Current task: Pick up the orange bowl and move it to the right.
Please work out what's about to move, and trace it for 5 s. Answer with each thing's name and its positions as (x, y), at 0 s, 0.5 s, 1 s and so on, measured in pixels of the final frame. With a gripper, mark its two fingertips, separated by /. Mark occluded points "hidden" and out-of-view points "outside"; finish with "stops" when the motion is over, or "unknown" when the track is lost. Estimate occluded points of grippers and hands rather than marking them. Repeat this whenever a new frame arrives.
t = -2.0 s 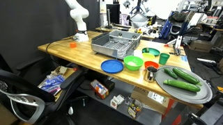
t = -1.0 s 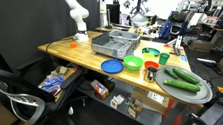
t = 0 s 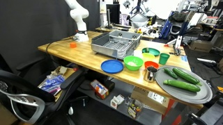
gripper: outside/(220, 8) (201, 22)/(191, 23) (194, 33)/(185, 35) (191, 34)/(182, 36) (174, 46)/(165, 49) (169, 52)/(161, 54) (169, 53)/(160, 56) (164, 61)/(155, 63) (161, 64)/(153, 66) (157, 65)/(153, 66) (154, 63)/(153, 64)

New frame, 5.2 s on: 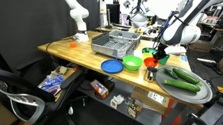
orange bowl: (151, 62) (160, 63) (173, 64) (185, 65) (191, 64) (187, 62) (183, 60) (182, 61) stops
gripper: (156, 62)/(155, 62) (165, 63)/(164, 63) (178, 64)/(177, 64) (195, 67)/(194, 66) (199, 67)/(198, 66) (197, 64)/(196, 64) (189, 62)/(188, 62) (189, 65)/(188, 64) (186, 65)/(185, 64) (189, 69)/(182, 65) (193, 68)/(182, 62)

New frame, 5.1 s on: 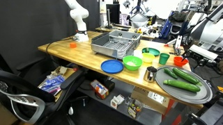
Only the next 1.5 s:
gripper: (194, 68)/(183, 62) (196, 65)/(185, 58) (195, 68)/(182, 62) (200, 73)/(187, 69)

